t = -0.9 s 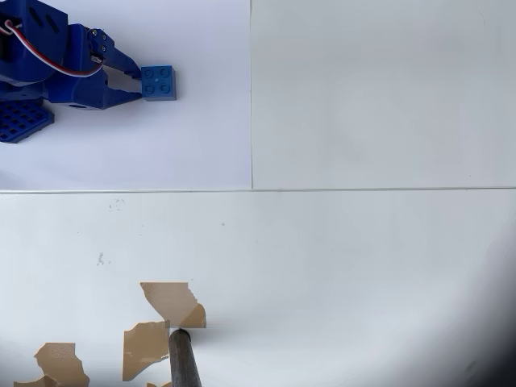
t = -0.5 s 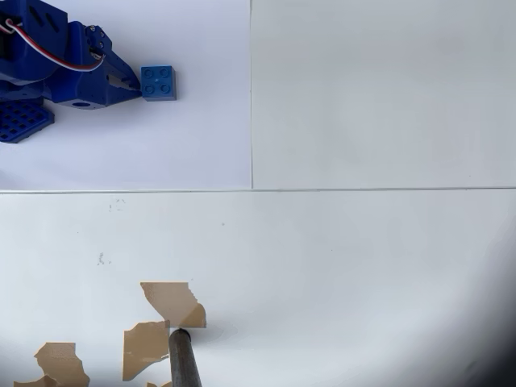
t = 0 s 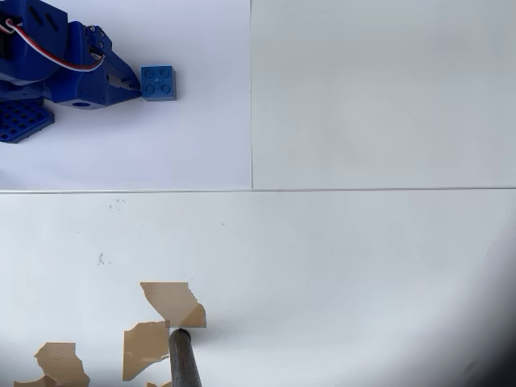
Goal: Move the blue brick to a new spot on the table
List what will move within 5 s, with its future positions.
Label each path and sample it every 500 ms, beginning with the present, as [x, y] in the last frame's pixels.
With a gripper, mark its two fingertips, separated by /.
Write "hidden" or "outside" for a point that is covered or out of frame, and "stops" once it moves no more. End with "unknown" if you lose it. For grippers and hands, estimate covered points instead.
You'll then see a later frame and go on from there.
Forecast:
blue brick: [159, 83] [159, 83] [159, 83] [159, 83] [159, 83] [160, 85] [188, 73] [216, 62] hidden hidden hidden
gripper: [140, 92]/[140, 92] [140, 97]/[140, 97] [140, 97]/[140, 97] [117, 81]/[117, 76] [152, 101]/[152, 68] [164, 101]/[163, 76] [164, 104]/[165, 83] [198, 81]/[201, 59] [266, 74]/[270, 52] [309, 97]/[312, 76] [322, 98]/[326, 75]

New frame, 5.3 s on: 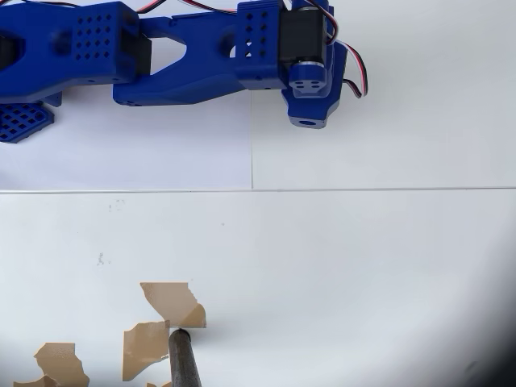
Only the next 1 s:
gripper: [320, 111]/[328, 76] [222, 67]/[226, 33] [134, 79]/[134, 71]

